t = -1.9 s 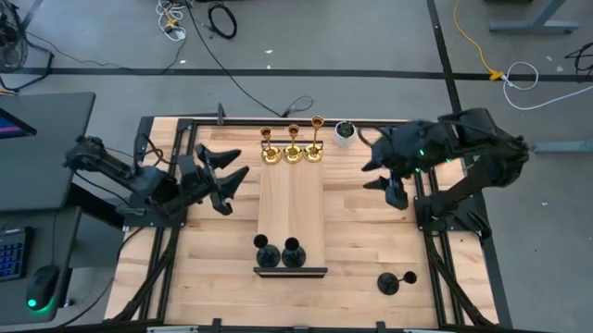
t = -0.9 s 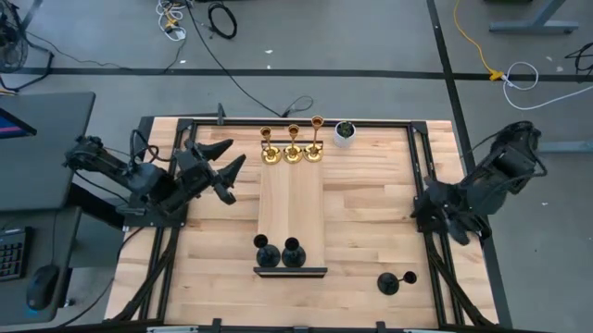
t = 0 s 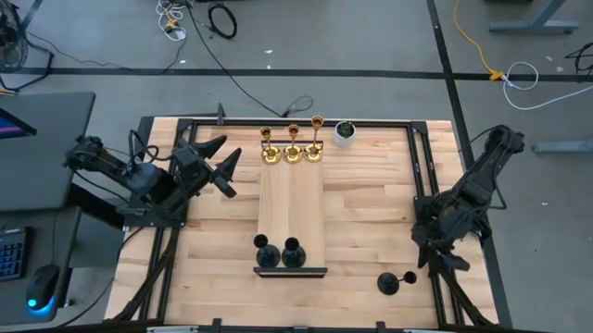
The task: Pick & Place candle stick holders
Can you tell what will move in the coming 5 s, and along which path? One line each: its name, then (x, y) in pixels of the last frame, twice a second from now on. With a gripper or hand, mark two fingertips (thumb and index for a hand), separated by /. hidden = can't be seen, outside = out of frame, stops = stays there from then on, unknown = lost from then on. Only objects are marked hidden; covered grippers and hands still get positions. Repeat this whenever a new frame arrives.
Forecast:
black candlestick holder: (396, 282) (396, 282) (396, 282) (396, 282) (396, 282) (400, 287) (398, 284) (384, 255) (354, 230) (327, 229) (320, 235)
robot's right gripper: (429, 278)/(420, 268) (418, 281)/(409, 271) (406, 280)/(396, 270) (410, 288)/(399, 279) (403, 290)/(394, 281) (395, 287)/(392, 284) (390, 282)/(390, 281) (380, 253)/(380, 253) (352, 216)/(352, 216) (317, 224)/(317, 224) (310, 227)/(310, 227)

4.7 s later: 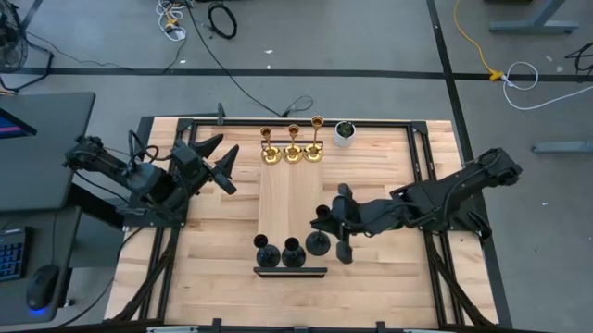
black candlestick holder: (320, 231) (322, 237) (324, 241) (324, 246) (321, 248) stops
robot's right gripper: (312, 226)/(312, 226) (313, 229)/(313, 229) (317, 236)/(317, 236) (317, 241)/(317, 241) (315, 241)/(315, 241) (312, 242)/(312, 242) (311, 247)/(312, 243) (310, 250)/(312, 239) (312, 252)/(315, 235) (322, 248)/(324, 233) (323, 247)/(326, 232)

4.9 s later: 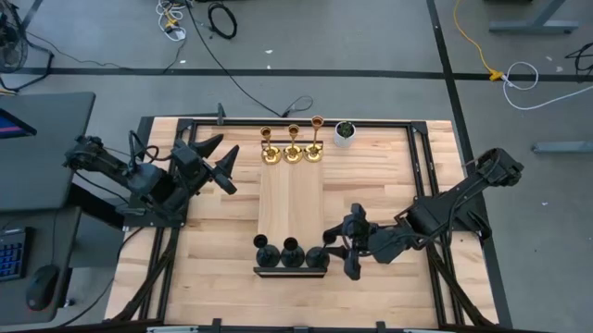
robot's left gripper: (224, 134)/(239, 145) (224, 134)/(239, 145) (224, 134)/(239, 145) (224, 135)/(239, 146) (212, 146)/(226, 155) (222, 172)/(233, 182) (223, 181)/(231, 190) (232, 202)/(237, 211) (235, 214)/(236, 222) (229, 200)/(225, 203) (230, 190)/(226, 192)
robot's right gripper: (322, 248)/(325, 233) (322, 249)/(325, 235) (331, 257)/(334, 242) (352, 212)/(358, 199) (375, 194)/(378, 183) (374, 203)/(375, 191) (372, 190)/(376, 179) (371, 194)/(374, 183) (374, 187)/(378, 176) (377, 175)/(382, 165) (376, 175)/(381, 166)

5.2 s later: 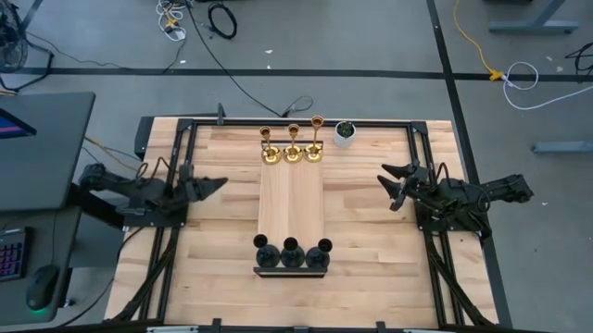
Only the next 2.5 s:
human hand: outside outside outside outside (23, 296)/(42, 294) (24, 288)/(40, 277)

